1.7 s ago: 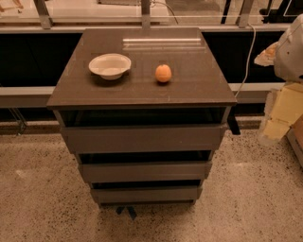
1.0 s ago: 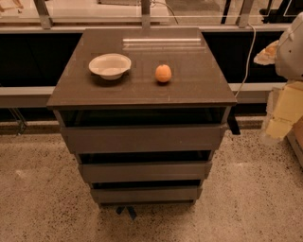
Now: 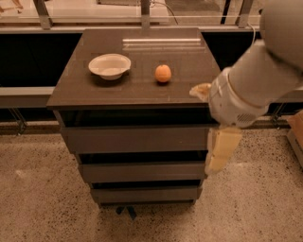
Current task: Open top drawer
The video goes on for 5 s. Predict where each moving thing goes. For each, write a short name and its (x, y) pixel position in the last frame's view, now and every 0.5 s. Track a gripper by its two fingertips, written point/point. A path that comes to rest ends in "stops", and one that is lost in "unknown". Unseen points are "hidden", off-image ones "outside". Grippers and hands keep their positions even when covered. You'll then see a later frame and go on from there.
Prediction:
grey top drawer: (144, 132) (144, 132) (144, 132) (144, 132) (144, 132) (144, 132) (144, 132) (144, 132) (144, 133) (144, 135) (144, 141)
robot gripper with yellow fingers: (191, 93)/(210, 172) (178, 110)/(190, 186) (168, 118)/(178, 191) (161, 121)/(171, 191) (158, 122)/(164, 191) (161, 116)/(168, 178) (162, 112)/(168, 164) (160, 121)/(162, 151) (157, 126)/(159, 151) (155, 131)/(158, 160) (152, 140)/(158, 173)

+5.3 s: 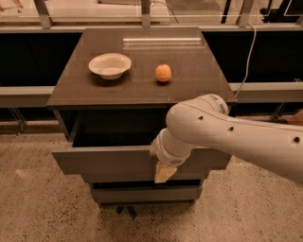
robot gripper with yellow fingers: (151, 149)/(158, 182) (150, 137)/(159, 183) (149, 135)/(160, 181) (149, 138)/(159, 176) (149, 141)/(159, 172) (149, 144)/(158, 177) (148, 147)/(157, 182) (147, 145)/(158, 190) (145, 143)/(160, 197) (143, 144)/(159, 199) (141, 150)/(156, 193)

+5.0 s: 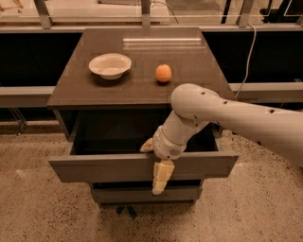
grey top drawer: (144, 148) (144, 150) (143, 154) (144, 159) stops
robot gripper with yellow fingers: (141, 150)/(156, 193) (139, 153)/(152, 194) (137, 161)/(150, 195) (140, 171)/(155, 204) (142, 159)/(170, 218) (147, 149)/(166, 202) (149, 150)/(157, 177) (148, 155)/(150, 163) (143, 157)/(145, 162) (138, 164)/(140, 168) (131, 168)/(133, 173)

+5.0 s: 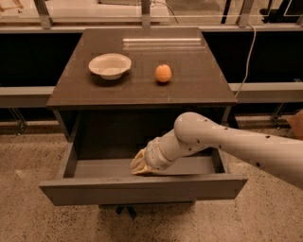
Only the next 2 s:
grey top drawer: (144, 161) (144, 163) (143, 166) stops
robot gripper with yellow fingers: (131, 168)/(133, 173) (130, 173)/(133, 178) (129, 179)/(132, 184) (132, 175)/(134, 180) (137, 159)/(139, 164)

